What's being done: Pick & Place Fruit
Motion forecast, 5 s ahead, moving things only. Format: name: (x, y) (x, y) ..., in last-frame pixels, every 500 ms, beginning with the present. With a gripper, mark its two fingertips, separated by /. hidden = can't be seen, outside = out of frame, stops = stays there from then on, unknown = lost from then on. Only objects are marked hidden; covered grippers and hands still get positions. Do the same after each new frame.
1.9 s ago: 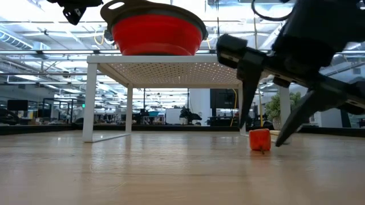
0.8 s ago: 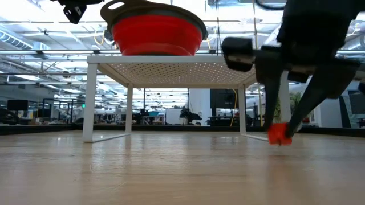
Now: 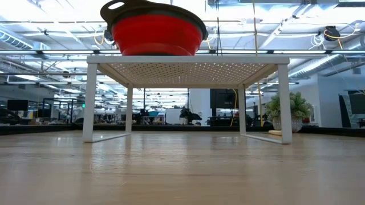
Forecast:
robot's left gripper: outside outside outside outside outside outside outside outside outside outside (148, 9)/(148, 9)

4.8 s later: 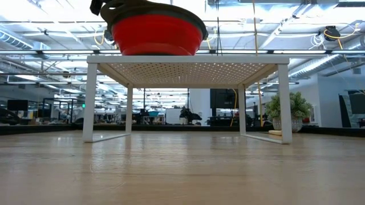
robot's left gripper: (148, 5)/(148, 5) (146, 12)/(146, 12) (145, 19)/(145, 18) (143, 21)/(146, 18) (134, 2)/outside outside (107, 0)/(107, 0) (90, 18)/(90, 18) (83, 25)/(83, 25) (83, 37)/(82, 37) (83, 37)/(82, 37)
robot's right gripper: outside outside outside outside outside (266, 7)/(266, 7) (258, 31)/(258, 31) (258, 56)/(258, 56) (270, 78)/(271, 78) (275, 96)/(279, 95) (276, 108)/(284, 106)

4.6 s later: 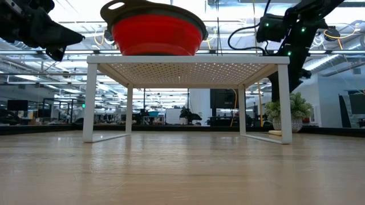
wooden-handled knife: (277, 133) (277, 133) (277, 133) (279, 132) (280, 132) (285, 132) (293, 128) (291, 116) (291, 102) (280, 82) (269, 63)
robot's right gripper: (274, 99)/(280, 98) (276, 111)/(285, 109) (272, 123)/(281, 121) (273, 131)/(283, 129) (283, 141)/(293, 139) (285, 138)/(291, 137) (284, 129)/(287, 129) (283, 115)/(286, 116) (283, 100)/(285, 100) (270, 68)/(272, 69) (261, 59)/(263, 60)

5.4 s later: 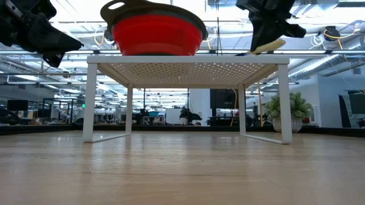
wooden-handled knife: (261, 48) (253, 44) (246, 44) (247, 50) (243, 51) (240, 53) (244, 55) (245, 57) (245, 57) (239, 55) (234, 52)
white perforated shelf: (188, 99) (188, 99) (188, 99) (188, 99) (188, 99) (188, 99) (188, 99) (183, 100) (180, 100) stops
red bowl with grey rim: (155, 28) (155, 28) (155, 28) (155, 28) (155, 28) (155, 28) (155, 28) (150, 28) stops
robot's right gripper: (254, 51)/(257, 53) (254, 50)/(257, 51) (239, 50)/(243, 52) (243, 59)/(246, 61) (240, 54)/(244, 56) (233, 59)/(237, 61) (237, 61)/(241, 63) (240, 72)/(245, 74) (235, 70)/(240, 73) (228, 65)/(234, 68) (222, 61)/(227, 65)

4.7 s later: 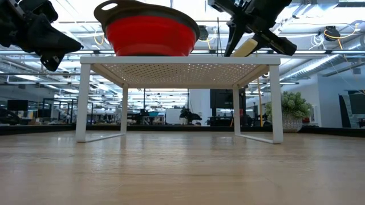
robot's right gripper: (224, 63)/(230, 66) (221, 60)/(226, 64) (220, 60)/(226, 63) (218, 58)/(228, 65) (214, 48)/(224, 57) (236, 19)/(241, 30) (259, 34)/(255, 40) (254, 50)/(254, 50) (247, 56)/(247, 56) (243, 59)/(243, 59) (244, 60)/(244, 60)

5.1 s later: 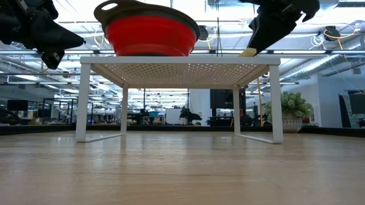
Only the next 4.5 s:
robot's right gripper: (244, 60)/(244, 60) (244, 59)/(244, 59) (242, 56)/(242, 56) (237, 49)/(237, 49) (225, 50)/(225, 50) (220, 60)/(220, 60) (215, 53)/(215, 53) (234, 61)/(234, 61) (244, 61)/(244, 61) (248, 57)/(248, 57)

